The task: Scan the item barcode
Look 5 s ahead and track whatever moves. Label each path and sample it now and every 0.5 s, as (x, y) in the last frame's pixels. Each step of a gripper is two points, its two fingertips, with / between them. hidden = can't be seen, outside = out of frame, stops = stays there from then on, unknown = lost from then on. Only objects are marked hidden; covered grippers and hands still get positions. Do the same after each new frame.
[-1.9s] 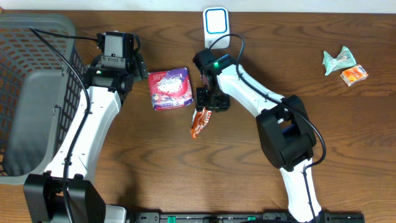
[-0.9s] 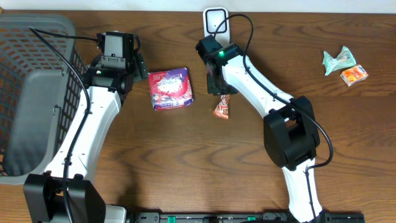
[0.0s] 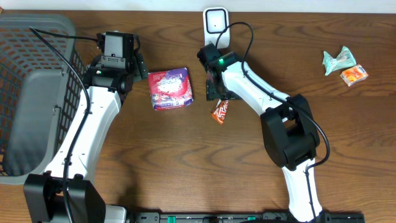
red-orange candy bar: (226, 98) (226, 98) (226, 98) (224, 98) (221, 74) hidden hidden hidden hidden (344, 76) (344, 76)
robot's right gripper: (216, 96)/(238, 95) (216, 96)/(238, 97) (219, 97)/(230, 98) (223, 98)/(223, 98) (219, 71)/(219, 71) (214, 17)/(214, 17) (226, 5)/(226, 5) (248, 14)/(248, 14) (333, 52)/(333, 52) (338, 55)/(358, 66) (322, 31)/(351, 41)

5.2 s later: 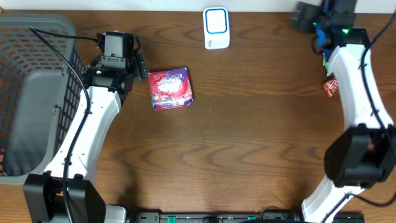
purple and red square packet: (170, 89) (170, 89) (170, 89) (195, 75) (220, 61) (249, 61) (218, 74) (210, 78) (207, 79) stops
robot's right gripper: (291, 10)/(322, 16) (194, 67)/(214, 64) (179, 84)/(193, 82) (185, 90)/(185, 90) (232, 63)/(233, 62) (250, 69)/(251, 68) (200, 85)/(213, 76) (201, 82)/(219, 71) (218, 68)/(236, 67) (219, 73)/(232, 74) (216, 81)/(225, 82)

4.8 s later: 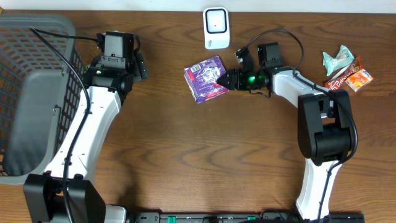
purple and red square packet: (207, 79) (204, 79) (225, 69) (253, 64) (224, 78) (218, 80) (218, 80) (216, 63) (219, 30) (230, 16) (220, 19)
robot's right gripper: (218, 81)/(227, 82) (212, 84)/(212, 84) (239, 64)/(239, 64) (256, 75)/(257, 75) (205, 82)/(220, 75) (232, 59)/(252, 59) (222, 79)/(235, 81) (221, 73)/(221, 73) (234, 24)/(234, 24) (235, 24)/(236, 24) (226, 20)/(227, 20)

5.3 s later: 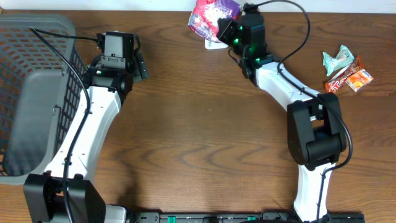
purple and red square packet: (214, 18) (302, 24) (326, 40) (350, 57) (369, 71) stops
robot's right gripper: (223, 20)/(224, 20) (311, 31)/(312, 31) (375, 67)/(376, 69) (371, 63)/(382, 83) (364, 60)/(379, 77) (301, 89)/(331, 101) (285, 116)/(307, 132) (286, 115)/(307, 132) (285, 113)/(309, 126) (272, 125)/(298, 125) (275, 130)/(302, 128)

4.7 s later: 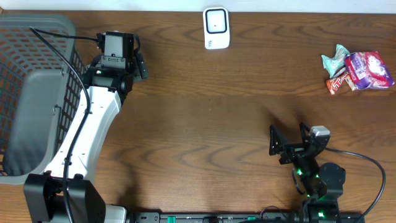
robot's left gripper: (102, 70)/(134, 64) (102, 70)/(134, 64) (102, 70)/(134, 64) (102, 70)/(134, 64) (102, 70)/(134, 64) (102, 70)/(134, 64) (102, 70)/(134, 64) (102, 70)/(134, 64) (102, 70)/(134, 65) (102, 74)/(134, 70) (103, 83)/(135, 80)
robot's right gripper: (272, 127)/(299, 124) (279, 128)/(308, 126) (281, 128)/(313, 124) (276, 130)/(310, 123) (281, 128)/(315, 124) stops

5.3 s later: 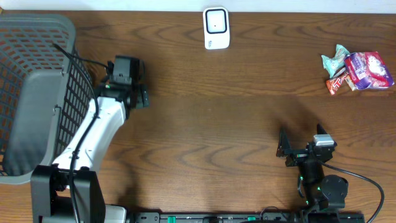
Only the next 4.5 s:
robot's left gripper: (106, 99)/(137, 96) (108, 114)/(137, 109) (106, 126)/(136, 120) (104, 128)/(135, 123) (107, 126)/(139, 125) (104, 126)/(137, 125) (96, 124)/(131, 122) (93, 128)/(128, 126) stops

